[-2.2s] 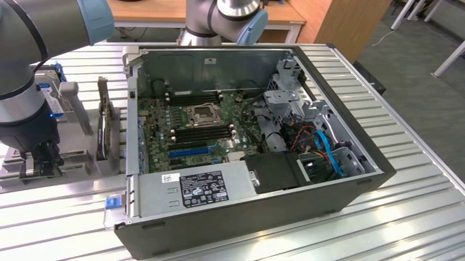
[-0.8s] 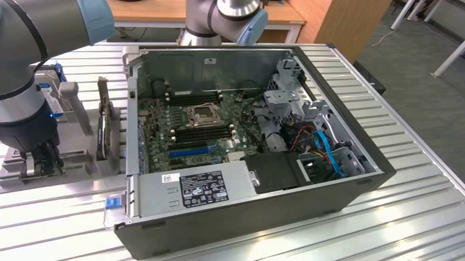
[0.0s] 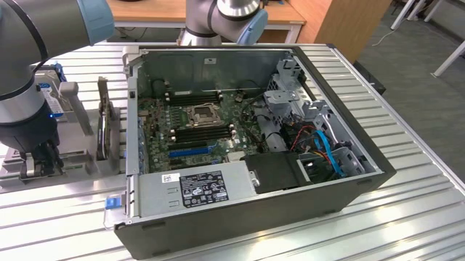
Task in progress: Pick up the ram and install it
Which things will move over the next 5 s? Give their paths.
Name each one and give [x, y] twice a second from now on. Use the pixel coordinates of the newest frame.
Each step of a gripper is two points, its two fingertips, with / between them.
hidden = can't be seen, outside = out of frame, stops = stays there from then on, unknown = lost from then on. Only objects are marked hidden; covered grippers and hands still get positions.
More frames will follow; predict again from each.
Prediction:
black two-finger gripper: [56, 175]/[56, 169] [57, 175]/[57, 169] [58, 175]/[58, 169] [58, 175]/[58, 169] [58, 174]/[58, 169] [58, 174]/[58, 170] [58, 173]/[58, 170] [57, 172]/[57, 169] [56, 170]/[56, 168] [55, 169]/[55, 166] [52, 166]/[52, 163]

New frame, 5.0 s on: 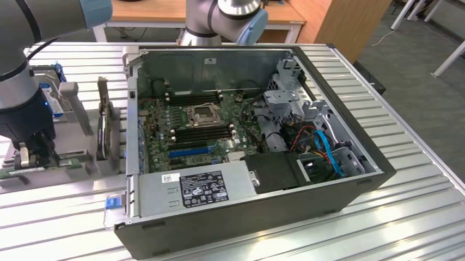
green RAM stick: [38, 168] [36, 165] [33, 162] [29, 157] [26, 153] [23, 149] [21, 146] [19, 143] [17, 140] [14, 136] [10, 127]
black two-finger gripper: [52, 166]/[52, 163] [49, 163]/[49, 160] [47, 159]/[47, 157] [42, 155]/[42, 152] [39, 150]/[39, 147] [36, 146]/[36, 144] [33, 143]/[33, 140] [31, 140]/[31, 137] [28, 137]/[28, 134] [26, 133]/[26, 130] [19, 124]/[19, 121]

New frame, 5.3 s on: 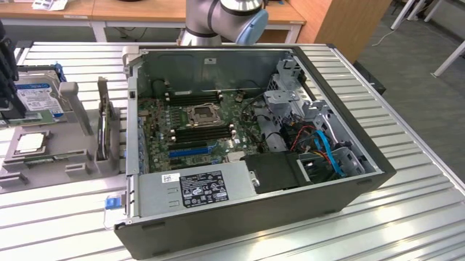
green RAM stick: [7, 121] [5, 117] [3, 113] [3, 109] [3, 106] [2, 102] [2, 100] stops
black two-finger gripper: [15, 118]/[15, 115] [12, 114]/[12, 111] [9, 109]/[9, 107] [8, 106]/[8, 103] [6, 102]/[6, 99] [4, 99]/[4, 96] [2, 96]/[2, 93] [1, 94]/[1, 91] [1, 94]/[1, 91] [4, 94]/[4, 91] [9, 94]/[9, 91]

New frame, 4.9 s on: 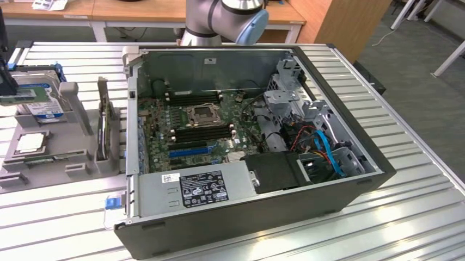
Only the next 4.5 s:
green RAM stick: [3, 97] [6, 97] [10, 96] [19, 96] [28, 95] [36, 95] [43, 95] [52, 94] [58, 94] [65, 94]
black two-finger gripper: [7, 94]/[7, 91] [16, 93]/[16, 91] [25, 93]/[25, 90] [35, 93]/[35, 90] [44, 92]/[44, 89] [54, 92]/[54, 89] [62, 91]/[62, 88] [70, 91]/[70, 88] [78, 90]/[78, 87] [85, 90]/[85, 87]

